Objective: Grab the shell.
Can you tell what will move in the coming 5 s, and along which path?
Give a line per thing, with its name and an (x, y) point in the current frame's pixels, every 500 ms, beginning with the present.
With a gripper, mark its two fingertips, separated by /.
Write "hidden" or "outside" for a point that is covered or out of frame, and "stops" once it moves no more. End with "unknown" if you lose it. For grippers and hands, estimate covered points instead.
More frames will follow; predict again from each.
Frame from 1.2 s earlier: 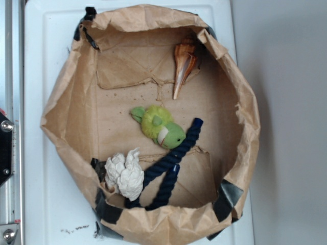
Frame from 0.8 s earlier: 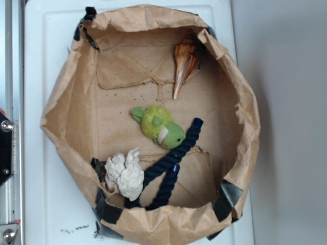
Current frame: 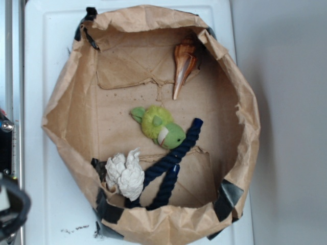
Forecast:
black robot gripper: outside outside (130, 153)/(90, 98) (175, 149)/(128, 100) (181, 145)/(135, 97) (195, 136)/(149, 93) (201, 137)/(153, 97) (204, 137)/(156, 98) (202, 123)/(150, 85) (194, 111)/(140, 75) (199, 109)/(147, 74)

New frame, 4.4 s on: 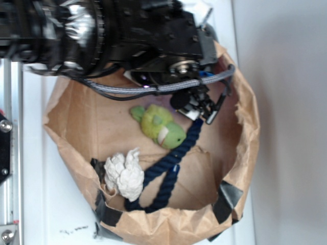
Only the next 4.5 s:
orange-brown spiral seashell: hidden hidden hidden (184, 63) (184, 63) (184, 63) (185, 64) (188, 64) (170, 74) (145, 87)
black robot gripper: (193, 111)/(139, 76) (198, 109)/(145, 74) (203, 107)/(152, 73) (208, 105)/(158, 72) (200, 103)/(150, 68) (203, 90)/(155, 56) (208, 85)/(169, 53) (204, 81)/(177, 54) (182, 95)/(158, 65) (153, 113)/(131, 79)

